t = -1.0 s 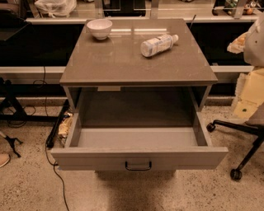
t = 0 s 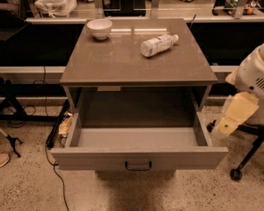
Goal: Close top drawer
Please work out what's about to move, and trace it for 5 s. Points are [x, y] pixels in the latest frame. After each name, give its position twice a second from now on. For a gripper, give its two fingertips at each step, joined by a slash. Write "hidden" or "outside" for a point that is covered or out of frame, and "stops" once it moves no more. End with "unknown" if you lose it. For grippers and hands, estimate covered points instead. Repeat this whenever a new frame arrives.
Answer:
gray drawer with black handle: [138, 129] [138, 129] [138, 129] [138, 129] [138, 129] [138, 129] [138, 128] [138, 125] [137, 115] [137, 114] [137, 110]
robot gripper with yellow fingers: [219, 137]/[215, 130] [208, 149]/[205, 144] [203, 159]/[202, 154] [203, 163]/[202, 158] [206, 164]/[205, 160] [210, 169]/[209, 165] [205, 173]/[204, 169] [196, 171]/[195, 167] [190, 167]/[189, 163] [184, 155]/[183, 151] [178, 145]/[177, 141]

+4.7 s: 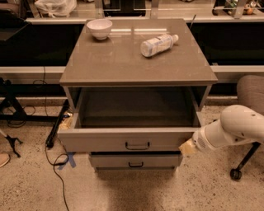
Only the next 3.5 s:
gray drawer with black handle: [137, 114] [137, 109] [137, 103] [137, 98] [137, 96] stops
robot gripper with yellow fingers: [182, 152]/[181, 148] [176, 141]/[175, 137] [170, 130]/[170, 127] [166, 121]/[165, 118] [163, 116]/[163, 112] [165, 115]/[164, 111] [166, 114]/[165, 111] [167, 114]/[166, 110]

